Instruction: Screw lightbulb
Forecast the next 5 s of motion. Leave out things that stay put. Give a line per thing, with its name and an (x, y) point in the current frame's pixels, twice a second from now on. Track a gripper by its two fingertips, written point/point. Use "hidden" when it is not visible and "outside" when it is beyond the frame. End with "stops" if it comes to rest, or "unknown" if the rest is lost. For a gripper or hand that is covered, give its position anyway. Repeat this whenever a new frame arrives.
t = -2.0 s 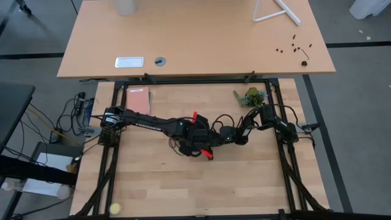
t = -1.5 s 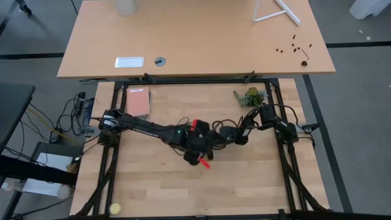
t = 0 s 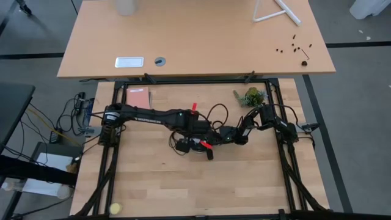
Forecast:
robot's left gripper: (192, 126)/(189, 139) (200, 131)/(190, 141) (205, 131)/(193, 138) (204, 132)/(193, 139) (203, 133)/(194, 141) (202, 133)/(195, 144) (201, 135)/(197, 147) (200, 138)/(199, 148) (198, 138)/(202, 147) (197, 139)/(204, 147) (197, 132)/(200, 147)

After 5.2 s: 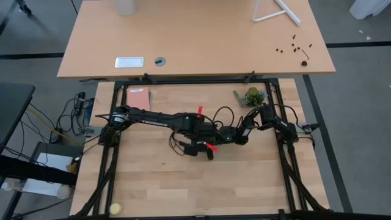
robot's left gripper: (199, 130)/(197, 145) (203, 130)/(192, 141) (205, 134)/(194, 141) (204, 135)/(196, 142) (200, 135)/(200, 145) (199, 138)/(205, 146) (201, 133)/(203, 147) (205, 130)/(197, 142) (203, 132)/(197, 141) (198, 134)/(200, 144) (196, 140)/(201, 147)

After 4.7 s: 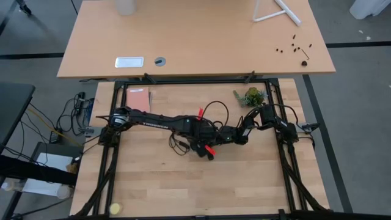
robot's left gripper: (196, 137)/(201, 146) (195, 140)/(200, 148) (194, 133)/(191, 144) (198, 128)/(190, 140) (203, 130)/(195, 144) (201, 133)/(194, 147) (203, 134)/(197, 145) (202, 135)/(198, 145) (197, 138)/(202, 147) (197, 139)/(201, 148) (190, 132)/(194, 142)

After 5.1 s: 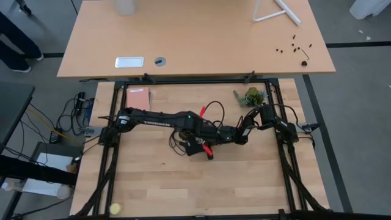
robot's left gripper: (185, 131)/(189, 141) (178, 135)/(179, 146) (156, 132)/(161, 141) (158, 138)/(164, 146) (159, 133)/(165, 140) (159, 130)/(166, 136) (161, 130)/(168, 136) (162, 132)/(171, 139) (161, 132)/(170, 141) (158, 134)/(167, 143) (155, 144)/(164, 153)

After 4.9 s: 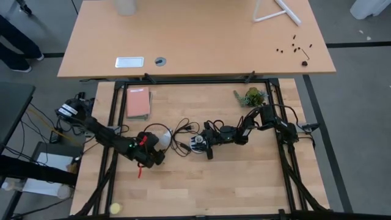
robot's left gripper: (156, 142)/(164, 152) (153, 141)/(161, 152) (168, 136)/(174, 152) (172, 141)/(176, 159) (174, 152)/(170, 172) (162, 147)/(156, 164) (155, 148)/(147, 163) (155, 149)/(148, 164) (157, 151)/(150, 165) (158, 147)/(153, 161) (158, 147)/(153, 161)
robot's right gripper: (192, 146)/(192, 140) (192, 146)/(192, 139) (193, 147)/(193, 140) (194, 148)/(193, 137) (198, 147)/(197, 136) (199, 147)/(198, 135) (199, 147)/(198, 135) (199, 147)/(197, 136) (207, 143)/(205, 131) (225, 136)/(224, 125) (225, 137)/(224, 125)

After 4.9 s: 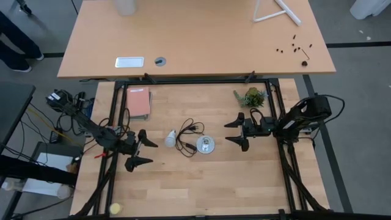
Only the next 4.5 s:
robot's left gripper: (158, 147)/(153, 161) (158, 147)/(153, 161) (158, 147)/(153, 161) (158, 147)/(153, 161) (158, 147)/(153, 161) (158, 147)/(153, 161) (158, 147)/(153, 161) (155, 145)/(149, 158) (153, 143)/(147, 156) (151, 150)/(143, 165)
robot's right gripper: (225, 137)/(224, 126) (227, 134)/(226, 123) (234, 135)/(233, 122) (243, 138)/(241, 125) stops

